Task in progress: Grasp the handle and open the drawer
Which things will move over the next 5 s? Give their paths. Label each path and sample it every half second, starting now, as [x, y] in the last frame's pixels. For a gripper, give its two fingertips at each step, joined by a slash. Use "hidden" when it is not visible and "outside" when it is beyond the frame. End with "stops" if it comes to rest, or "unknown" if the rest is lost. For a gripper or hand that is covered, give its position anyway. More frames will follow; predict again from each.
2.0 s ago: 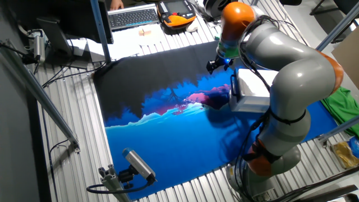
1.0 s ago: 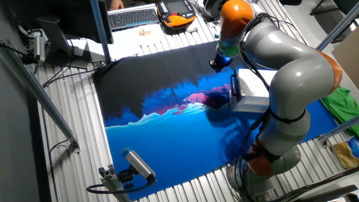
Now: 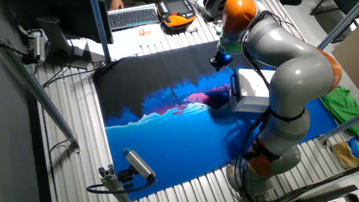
gripper: [216, 69]/[216, 69] [217, 69]/[217, 69] [218, 71]/[218, 71] [219, 73]/[219, 73] [222, 76]/[222, 76] [224, 77]/[224, 77] [226, 78]/[226, 78] [228, 79]/[228, 79] stops

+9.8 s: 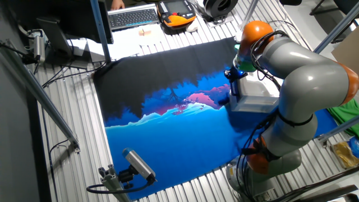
white drawer with black handle: [254, 87] [254, 87] [253, 87] [253, 87] [252, 87] [250, 87] [249, 87] [248, 88] [246, 88] stops
gripper: [229, 80]/[230, 80] [228, 81]/[230, 81] [228, 81]/[229, 81] [227, 81]/[228, 81] [225, 81]/[226, 81] [224, 81]/[225, 81] [223, 82]/[224, 82] [221, 83]/[222, 83] [220, 82]/[221, 82] [218, 84]/[219, 84] [218, 84]/[219, 84]

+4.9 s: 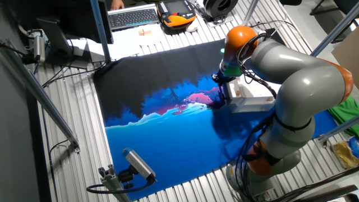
white drawer with black handle: [245, 89] [242, 89] [241, 90] [240, 90] [239, 90] [239, 90] [237, 90] [235, 90] [233, 90] [232, 89] [230, 89]
gripper: [218, 84]/[219, 84] [216, 84]/[217, 84] [215, 84]/[216, 84] [214, 84]/[215, 84] [213, 84]/[214, 84] [212, 84]/[213, 84] [210, 84]/[211, 84] [208, 84]/[209, 84] [207, 83]/[208, 84] [205, 83]/[206, 83] [203, 83]/[204, 83]

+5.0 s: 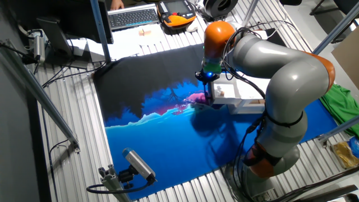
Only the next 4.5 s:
white drawer with black handle: [230, 89] [228, 89] [226, 89] [224, 90] stops
gripper: [203, 83]/[204, 83] [202, 83]/[203, 83] [200, 82]/[201, 82] [198, 82]/[199, 82] [196, 82]/[197, 82] [196, 83]/[197, 83] [195, 83]/[197, 83] [197, 82]/[198, 82] [201, 82]/[201, 82] [206, 83]/[206, 83]

